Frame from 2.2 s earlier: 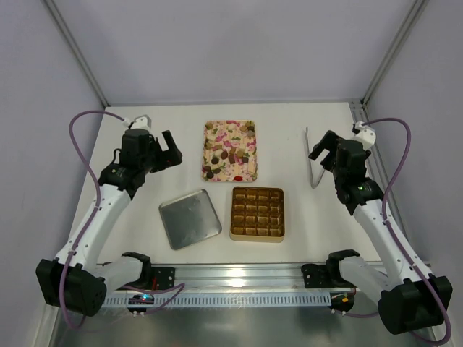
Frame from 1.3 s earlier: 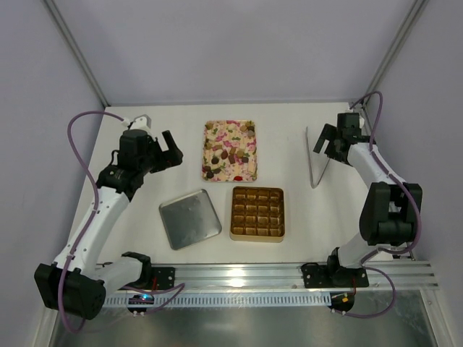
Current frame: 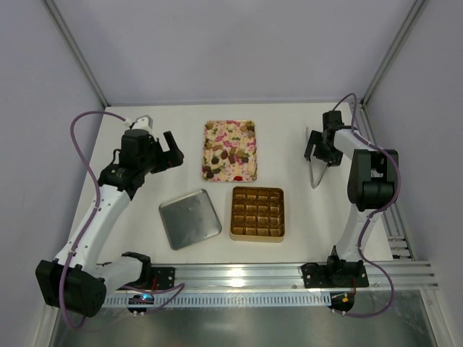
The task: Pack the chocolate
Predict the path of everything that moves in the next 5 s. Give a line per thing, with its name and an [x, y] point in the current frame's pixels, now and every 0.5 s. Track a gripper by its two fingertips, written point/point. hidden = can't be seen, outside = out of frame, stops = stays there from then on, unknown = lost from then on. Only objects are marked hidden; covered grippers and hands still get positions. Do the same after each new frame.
metal tongs: [318, 158] [317, 157] [311, 153] [304, 148] [282, 144] [263, 149] [258, 158] [258, 161] [259, 164] [260, 165] [261, 161]
robot's right gripper: [308, 160]/[328, 166] [307, 163]/[327, 168] [308, 163]/[319, 165] [303, 148]/[314, 150] [278, 147]/[287, 146] [254, 158]/[262, 156] [256, 165]/[265, 162] [256, 169]/[265, 165] [257, 170]/[265, 167] [258, 170]/[264, 168] [258, 166]/[264, 164]

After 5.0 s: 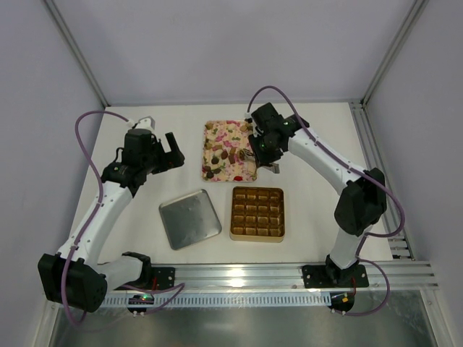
metal tongs: [260, 160] [262, 168] [264, 190] [262, 198] [262, 196] [254, 170] [254, 153] [254, 155] [254, 155] [255, 153] [262, 157]
dark square chocolate: [245, 153] [242, 160] [240, 184] [239, 194] stops
robot's right gripper: [258, 166]/[264, 164] [264, 171]/[270, 169] [263, 197]/[269, 194] [261, 202]/[267, 199] [260, 202]/[269, 197] [251, 175]/[260, 171] [252, 159]/[261, 156] [252, 161]/[261, 158] [252, 162]/[260, 159] [254, 160]/[261, 158] [260, 162]/[267, 160]

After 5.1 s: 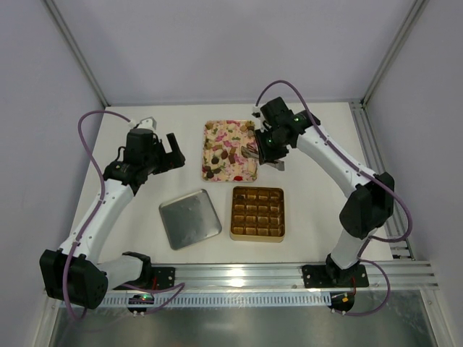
metal tongs: [263, 158] [267, 172] [272, 188] [276, 200] [276, 197] [258, 177] [245, 163] [244, 161] [245, 163] [247, 161] [251, 157]
round caramel chocolate: [245, 150] [247, 165] [250, 180] [252, 194] stops
robot's right gripper: [261, 163]/[268, 161] [272, 181]/[278, 179] [274, 204]/[281, 202] [274, 206]/[282, 203] [275, 203]/[284, 199] [252, 179]/[261, 175] [242, 167]/[250, 163] [243, 165]/[252, 162] [243, 168]/[250, 166] [246, 167]/[251, 165] [249, 161]/[254, 159]

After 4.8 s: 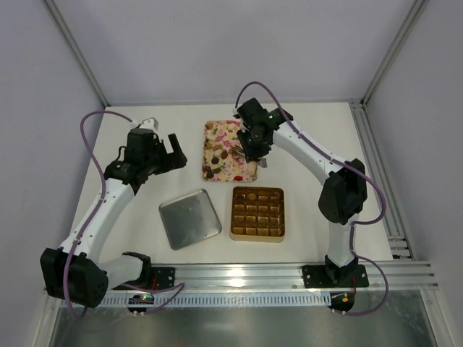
metal tongs: [250, 157] [252, 158] [262, 163] [280, 188] [286, 198] [285, 199] [273, 180] [245, 166] [240, 167] [238, 169] [236, 171]
brown rectangular chocolate: [236, 151] [238, 152] [242, 154] [257, 177] [264, 188] [263, 196] stops
robot's right gripper: [248, 162]/[254, 160] [251, 163]/[257, 161] [261, 168]/[267, 166] [279, 193]/[285, 191] [283, 203]/[289, 201] [282, 204]/[291, 201] [272, 185]/[281, 182] [242, 171]/[251, 168] [236, 177]/[244, 173] stops

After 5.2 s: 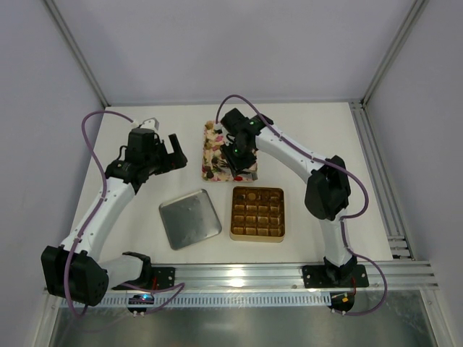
metal tongs: [235, 172] [235, 172] [242, 161] [259, 171] [275, 181] [291, 191] [296, 200] [297, 202] [282, 180] [265, 157] [255, 144]
dark oval chocolate: [216, 171] [217, 169] [224, 159] [240, 166] [255, 173] [270, 181] [275, 190] [274, 196] stops
robot's right gripper: [234, 177]/[241, 173] [236, 176]/[241, 173] [241, 167]/[246, 164] [248, 168]/[253, 166] [270, 173]/[276, 171] [289, 196]/[296, 194] [293, 205]/[300, 203] [293, 206]/[302, 204] [287, 187]/[296, 185] [261, 157]/[270, 155] [252, 150]/[260, 149]

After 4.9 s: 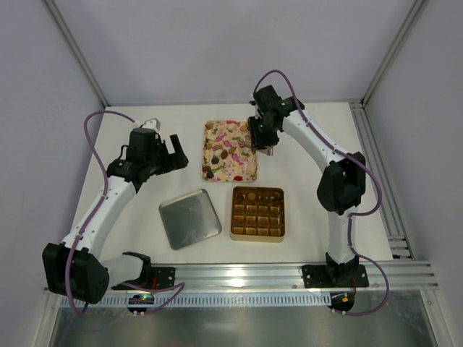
metal tongs: [255, 145] [255, 144] [255, 144] [256, 148] [256, 146] [258, 147] [264, 152] [271, 175] [266, 197] [262, 206] [260, 207]
white chocolate: [245, 140] [245, 140] [245, 140] [245, 140] [245, 141] [245, 142] [246, 146] [248, 167] [242, 191] [239, 202] [239, 206]
robot's right gripper: [253, 151]/[261, 150] [252, 150]/[260, 149] [252, 152]/[261, 151] [252, 155]/[260, 154] [253, 154]/[261, 153] [255, 154]/[263, 153] [261, 155]/[269, 154] [268, 180]/[276, 178] [265, 205]/[273, 203] [258, 212]/[266, 209] [257, 212]/[266, 210]

